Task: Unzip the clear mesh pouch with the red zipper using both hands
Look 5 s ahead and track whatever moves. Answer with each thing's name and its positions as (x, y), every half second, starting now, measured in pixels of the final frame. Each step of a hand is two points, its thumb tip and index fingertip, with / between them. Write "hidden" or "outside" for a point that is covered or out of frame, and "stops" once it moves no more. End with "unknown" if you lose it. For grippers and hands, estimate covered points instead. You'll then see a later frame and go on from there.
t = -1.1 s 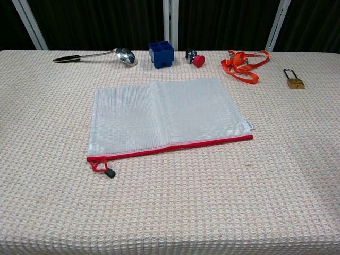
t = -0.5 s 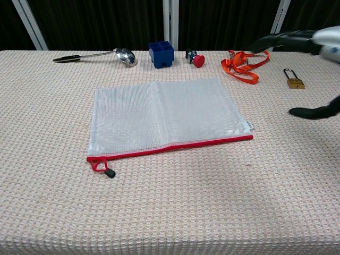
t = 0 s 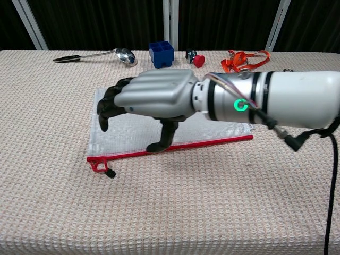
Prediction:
clear mesh pouch with red zipper: (163, 116) (163, 116) (163, 116) (163, 116) (163, 116) (165, 110) (168, 107) (168, 106) (168, 106) (168, 104) (165, 102)
left robot hand: outside outside outside outside outside outside (71, 112)/(74, 73) (92, 109)/(103, 85) (101, 105)/(105, 91) (103, 96)/(104, 90) (95, 84)/(98, 82)
right robot hand: (147, 149)/(105, 130) (116, 161)/(89, 154) (104, 166)/(82, 163) (97, 168)/(89, 169) (83, 162)/(81, 163) (78, 102)/(76, 103) (87, 70)/(86, 70) (83, 67)/(83, 69) (82, 64)/(82, 66) (80, 62)/(78, 64) (87, 61)/(84, 62)

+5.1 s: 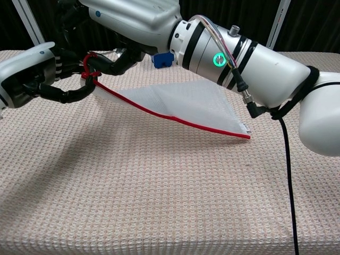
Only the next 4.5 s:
clear mesh pouch with red zipper: (164, 101) (157, 94) (152, 89) (148, 86) (141, 85) (135, 83) (133, 82) (133, 83) (134, 83) (148, 104)
left robot hand: (93, 81)/(96, 80) (84, 64)/(93, 64) (75, 48)/(87, 52) (67, 43)/(80, 46) (57, 40)/(70, 44) (52, 40)/(65, 44) (55, 49)/(66, 51) (57, 55)/(67, 58) (52, 56)/(63, 58) (65, 78)/(71, 70)
right robot hand: (89, 61)/(86, 62) (100, 60)/(95, 59) (104, 55)/(100, 54) (109, 53)/(106, 51) (120, 55)/(117, 54) (149, 64)/(145, 63) (193, 82)/(189, 81) (226, 101)/(223, 99) (251, 110)/(248, 110) (250, 122)/(246, 121)

